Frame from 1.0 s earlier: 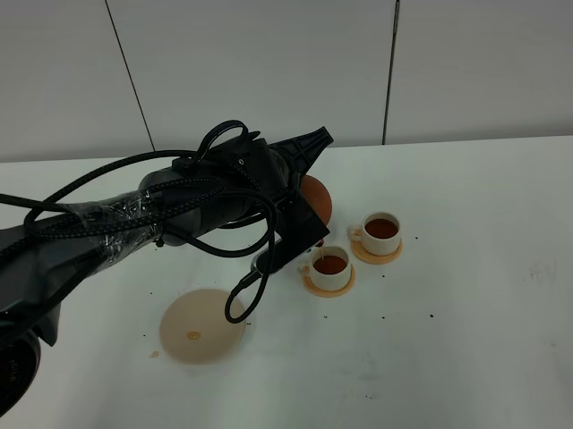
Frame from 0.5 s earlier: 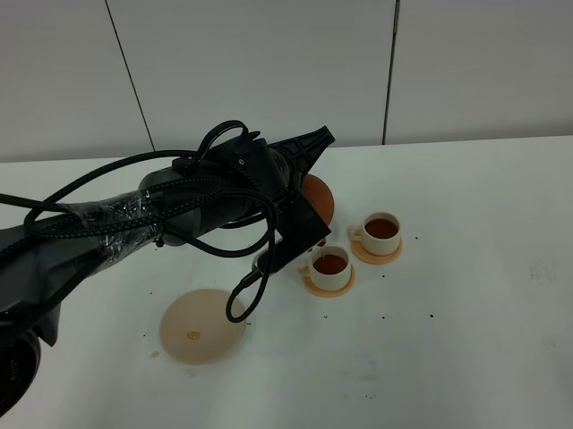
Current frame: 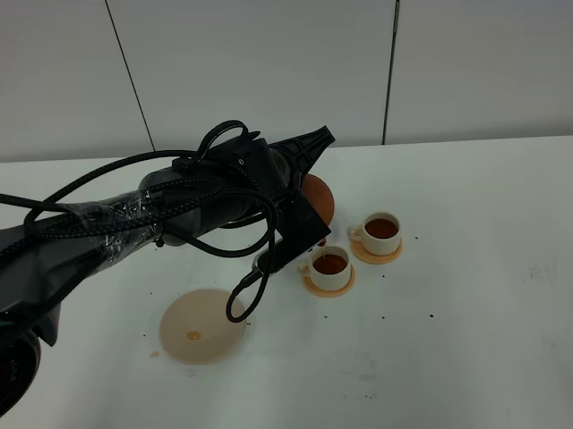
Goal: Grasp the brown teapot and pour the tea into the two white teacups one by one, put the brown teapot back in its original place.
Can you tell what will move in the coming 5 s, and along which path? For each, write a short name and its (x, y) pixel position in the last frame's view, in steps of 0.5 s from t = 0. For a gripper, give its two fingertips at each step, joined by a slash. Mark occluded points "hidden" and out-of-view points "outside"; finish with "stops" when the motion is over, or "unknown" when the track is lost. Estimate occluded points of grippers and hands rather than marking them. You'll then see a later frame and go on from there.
brown teapot: (301, 206) (303, 206) (300, 214) (285, 225) (262, 241) (261, 253) (260, 252) (231, 247) (196, 273) (186, 303) (190, 307)
black robot gripper: (268, 189)/(269, 201) (269, 190)/(270, 202) (264, 200)/(265, 212) (248, 214)/(248, 227) (223, 232)/(224, 244) (221, 248)/(222, 261) (220, 256)/(222, 267) (191, 262)/(200, 269) (159, 300)/(173, 304) (154, 334)/(167, 338) (158, 339)/(171, 342)

